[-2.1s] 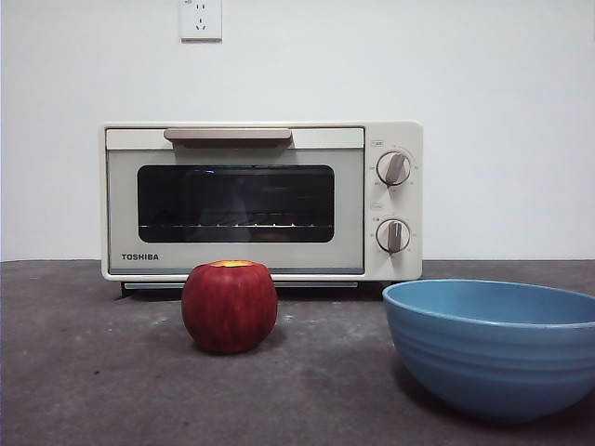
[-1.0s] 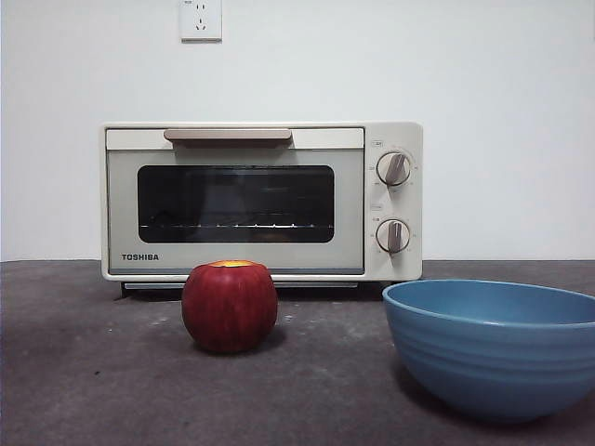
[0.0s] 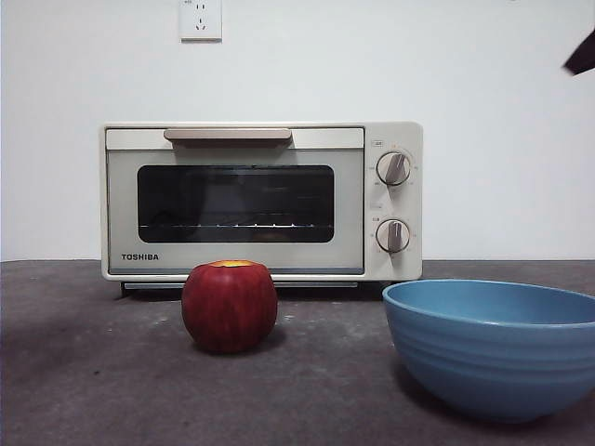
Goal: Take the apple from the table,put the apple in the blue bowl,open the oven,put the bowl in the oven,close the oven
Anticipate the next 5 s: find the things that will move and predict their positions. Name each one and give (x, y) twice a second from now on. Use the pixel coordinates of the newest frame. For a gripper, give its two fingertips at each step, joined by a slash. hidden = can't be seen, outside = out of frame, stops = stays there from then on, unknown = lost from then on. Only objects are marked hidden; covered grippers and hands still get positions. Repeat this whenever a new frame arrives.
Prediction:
red apple: (230, 307) (230, 307) (230, 307) (231, 307) (272, 233) (384, 155) (481, 262) (492, 319) (492, 329) stops
left gripper: outside outside outside outside outside outside outside outside (69, 44)/(76, 36) (168, 73)/(173, 66) (198, 114)/(202, 109)
right gripper: (512, 0)/(567, 71) (308, 119)/(383, 162) (187, 255)/(277, 257) (184, 311)/(276, 304) (227, 245)/(317, 242) (337, 169)/(434, 160) (430, 285)/(541, 258) (429, 276)/(535, 266) (489, 180)/(545, 180) (589, 169)/(593, 170) (580, 159)/(593, 162)

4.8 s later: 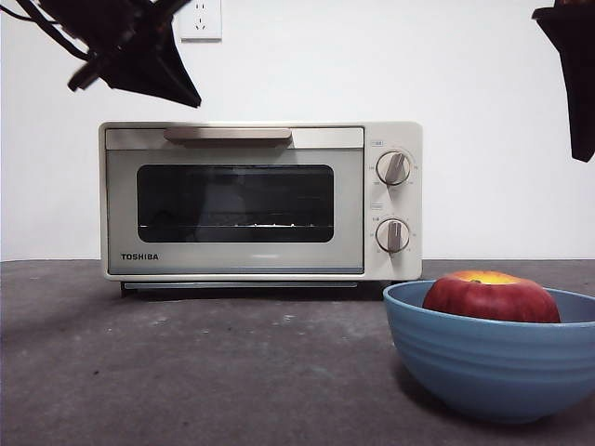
red apple: (492, 329) (492, 329) (492, 329) (492, 329) (492, 329) (492, 329) (492, 329) (480, 321) (373, 192) (285, 163) (268, 179)
blue bowl: (498, 349) (498, 349) (498, 349) (498, 349) (498, 349) (498, 349) (498, 349) (491, 341) (378, 211) (285, 178) (265, 190)
oven door with window and handle: (235, 201) (235, 201) (235, 201) (224, 223) (206, 295) stops
left gripper: (196, 106)/(200, 100) (202, 128)/(207, 125) (219, 130)/(224, 126) (219, 156)/(225, 151) (182, 162)/(190, 157) (126, 19)/(134, 13) (18, 47)/(27, 38) (8, 41)/(18, 31) (10, 39)/(19, 29) stops
right gripper: (581, 160)/(593, 163) (578, 159)/(593, 162) (579, 159)/(593, 162) (591, 162)/(593, 165) (588, 174)/(593, 179) (561, 240)/(593, 248) (548, 300)/(593, 313) (554, 342)/(587, 344) (448, 210)/(465, 214) (345, 177)/(353, 182) (314, 191)/(319, 197)

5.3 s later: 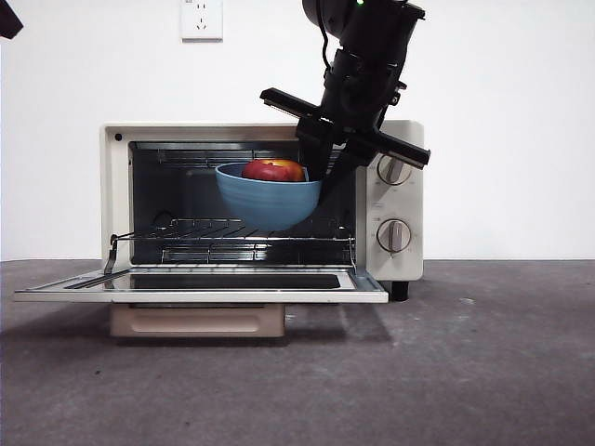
red apple: (273, 186) (274, 192) (270, 198) (269, 198) (269, 198) (269, 198) (269, 198) (270, 196) (275, 190) hidden hidden
oven door with window and handle: (206, 295) (206, 295) (206, 295) (206, 295) (206, 295) (206, 295) (206, 295) (208, 287) (219, 248) (234, 200) (236, 201)
left gripper: (12, 37)/(22, 27) (12, 38)/(22, 27) (11, 39)/(21, 29) (13, 44)/(22, 34) (16, 80)/(25, 71) (15, 156)/(21, 149) (31, 267)/(37, 259) (61, 317)/(66, 309) (88, 265)/(92, 259) (114, 197)/(118, 191) (109, 163)/(113, 157)
right gripper: (313, 198)/(318, 203) (309, 199)/(320, 205) (304, 199)/(322, 205) (307, 171)/(328, 179) (313, 134)/(337, 143) outside (446, 0)/(485, 8) outside outside outside outside

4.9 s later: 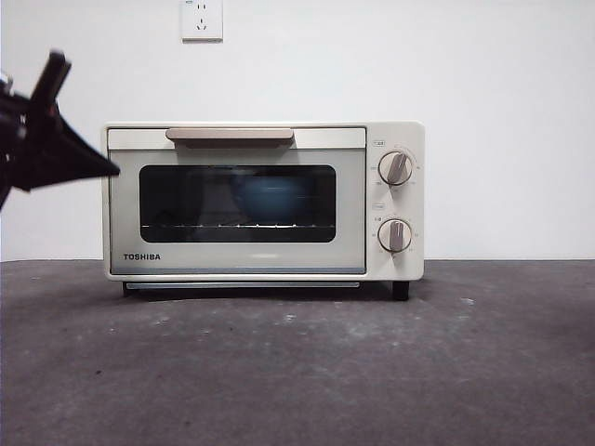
left gripper: (115, 175)/(119, 169) (84, 117)/(88, 111) (35, 56)/(41, 47) (8, 34)/(14, 23) (8, 37)/(15, 25) (8, 37)/(15, 25) outside outside outside outside outside

